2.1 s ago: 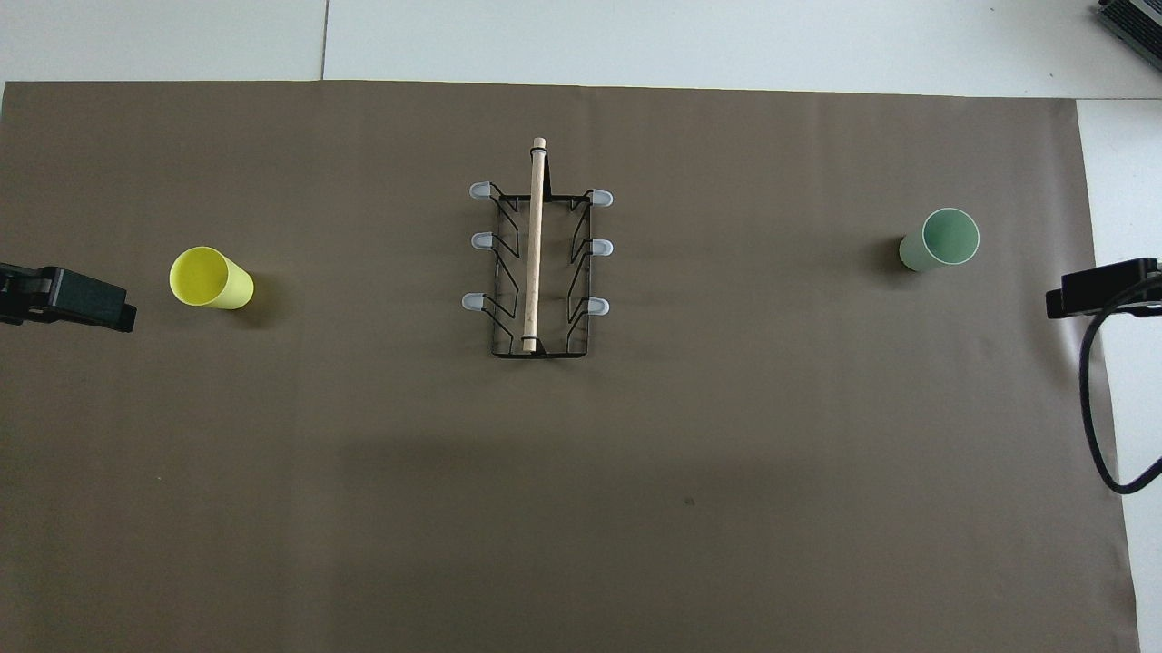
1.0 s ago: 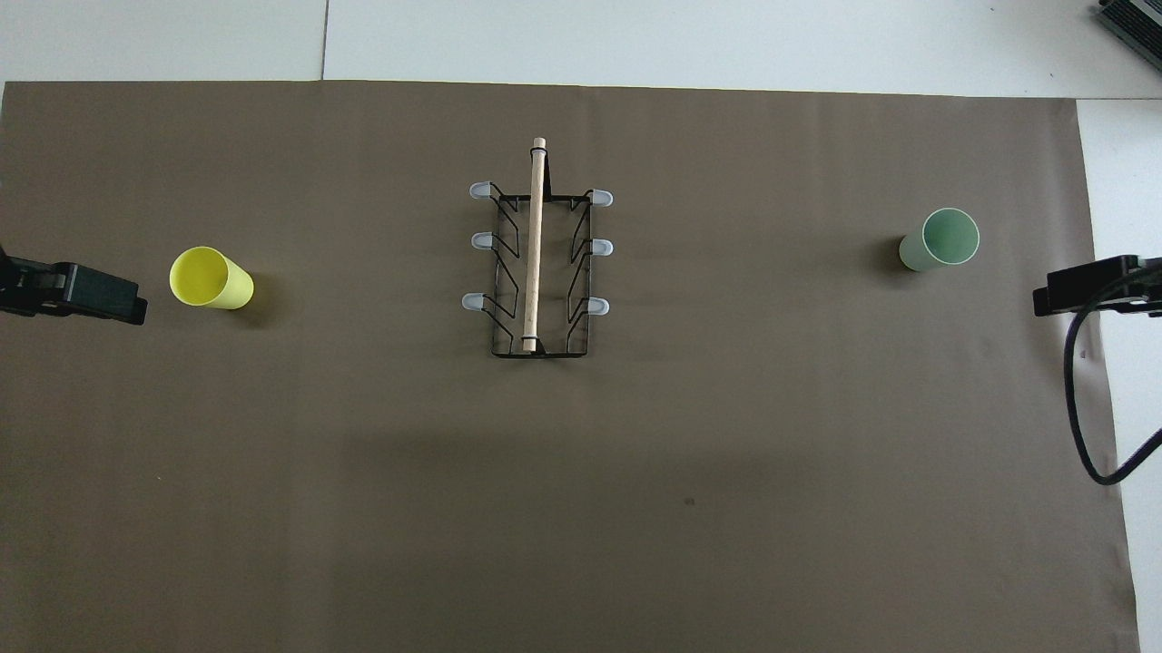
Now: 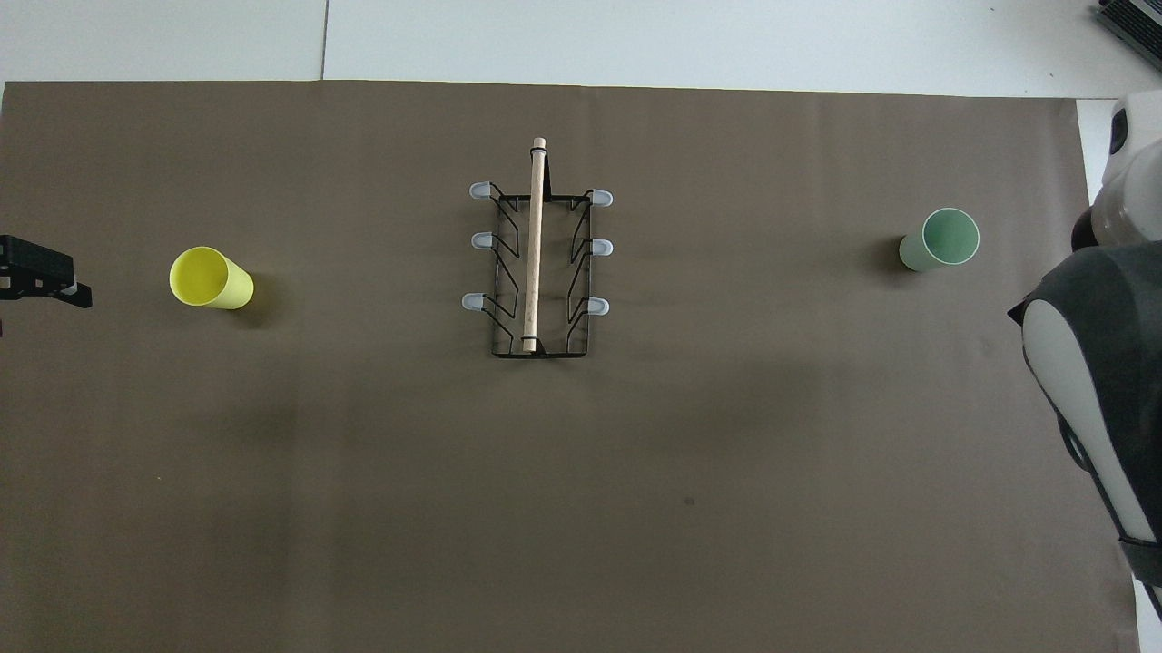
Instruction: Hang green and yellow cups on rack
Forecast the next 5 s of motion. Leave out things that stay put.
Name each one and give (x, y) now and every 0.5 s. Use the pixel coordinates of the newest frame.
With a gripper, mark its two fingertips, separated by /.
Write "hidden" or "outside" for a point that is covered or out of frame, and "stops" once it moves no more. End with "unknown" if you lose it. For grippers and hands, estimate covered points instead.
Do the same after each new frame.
robot's left gripper: (82, 297)/outside (81, 261)/(56, 334) (66, 303)/(94, 368) (140, 325)/(184, 371) (155, 307)/(204, 350) (159, 293)/(208, 337) (167, 283)/(217, 326) (150, 289)/(201, 334) (169, 286)/(217, 332) (188, 276)/(238, 317) (197, 270)/(248, 309)
robot's right gripper: (1110, 250)/(1033, 310) (1081, 213)/(1051, 299) (952, 218)/(939, 294) (862, 237)/(868, 304) (845, 248)/(860, 310) (861, 250)/(883, 309) (880, 246)/(906, 304) (910, 240)/(933, 298) (916, 238)/(941, 295) (910, 231)/(936, 287) (920, 220)/(948, 275)

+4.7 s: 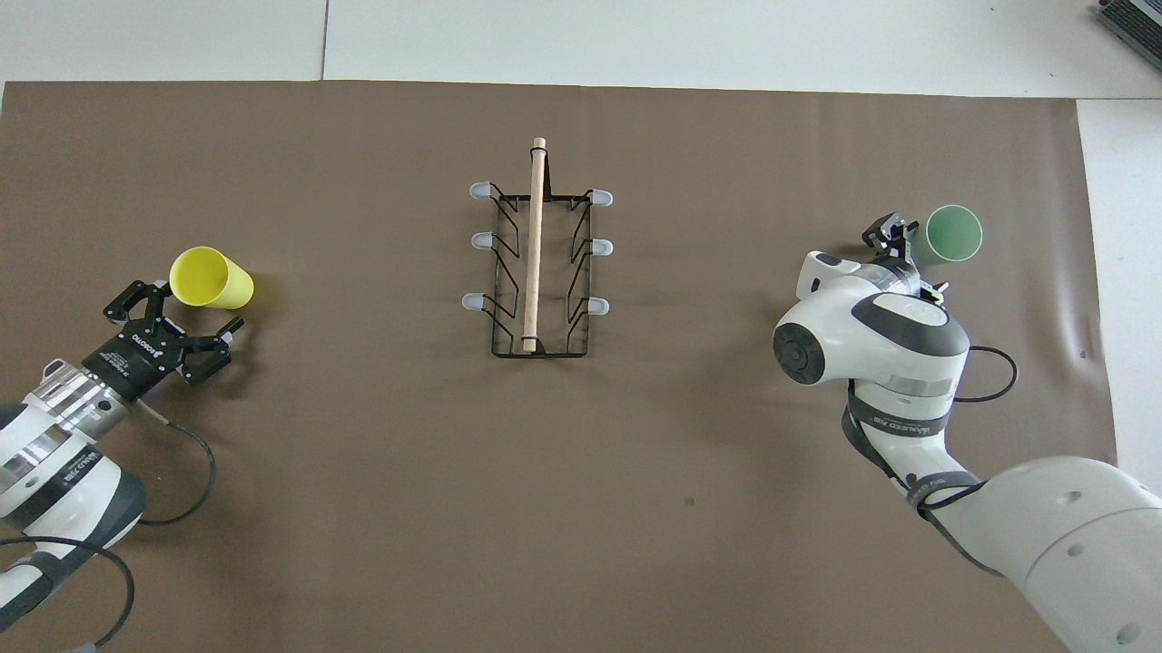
yellow cup: (211, 278) (212, 278) (221, 271) (192, 243) (172, 231) (180, 220) (248, 232) (309, 252) (332, 260) (379, 272) (417, 284)
green cup: (946, 238) (950, 236) (948, 234) (956, 234) (966, 239) (974, 237) (958, 236) (937, 239) hidden (777, 226) (756, 184)
robot's left gripper: (186, 275)/(237, 315) (200, 268)/(252, 306) (212, 253)/(251, 281) (184, 217)/(217, 259) (164, 197)/(177, 246) (163, 172)/(150, 222) (228, 192)/(202, 244) (309, 215)/(285, 270) (359, 242)/(332, 295) (399, 241)/(370, 291) (434, 260)/(404, 310)
robot's right gripper: (914, 225)/(941, 280) (921, 219)/(949, 273) (921, 215)/(951, 269) (930, 214)/(961, 267) (945, 219)/(969, 258) (941, 215)/(963, 253) (940, 207)/(954, 250) (880, 222)/(880, 272) (822, 229)/(807, 280) (774, 209)/(747, 256) (764, 171)/(728, 211)

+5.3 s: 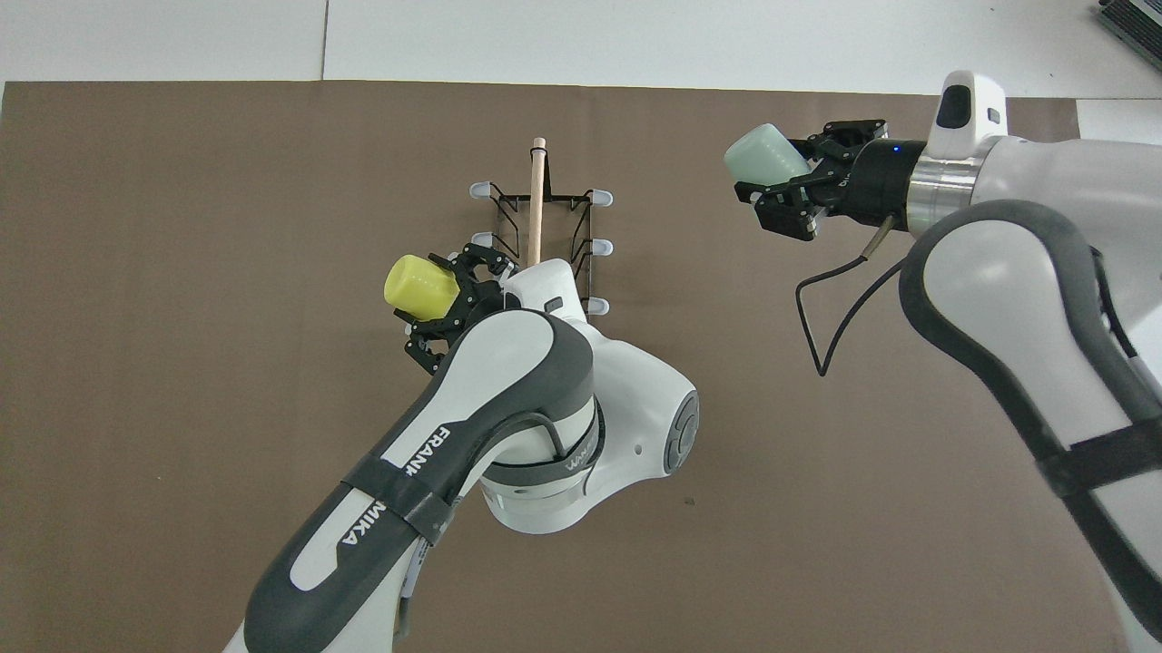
yellow cup: (421, 288) (437, 296) (453, 305) (472, 305) stops
green cup: (766, 161) (737, 170) (707, 179) (701, 183) (654, 215) (604, 254) (594, 264) (594, 273) (595, 291) (589, 302) (592, 314)
robot's left gripper: (433, 260)/(403, 310) (448, 268)/(419, 317) (469, 271)/(433, 329) (472, 250)/(432, 319) (362, 178)/(316, 257) (236, 144)/(173, 220) (152, 162)/(74, 215) (148, 236)/(50, 244) (151, 316)/(49, 313) (143, 324)/(38, 319) (146, 328)/(41, 324)
robot's right gripper: (776, 151)/(741, 190) (767, 148)/(734, 184) (712, 162)/(674, 191) (712, 162)/(674, 189) (660, 198)/(620, 224) (625, 234)/(583, 259) (604, 247)/(563, 271) (609, 259)/(568, 284) (607, 280)/(568, 306) (613, 284)/(569, 313) (635, 274)/(579, 306)

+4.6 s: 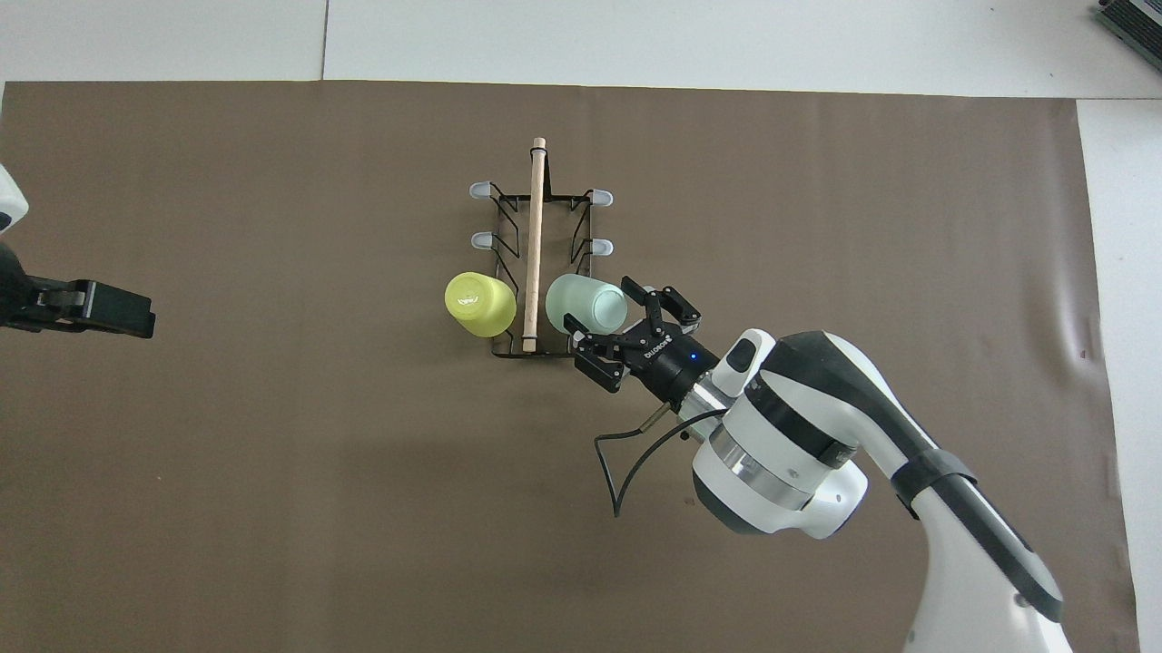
robot's right gripper: (620, 283)/(568, 318) (648, 262)/(588, 294) (726, 205)/(660, 251) (779, 146)/(726, 214) (834, 170)/(813, 250) (914, 225)/(887, 300) (942, 307)/(884, 361) (965, 358)/(878, 392) (1018, 337)/(929, 361) (1055, 330)/(961, 347) (1055, 320)/(960, 335)

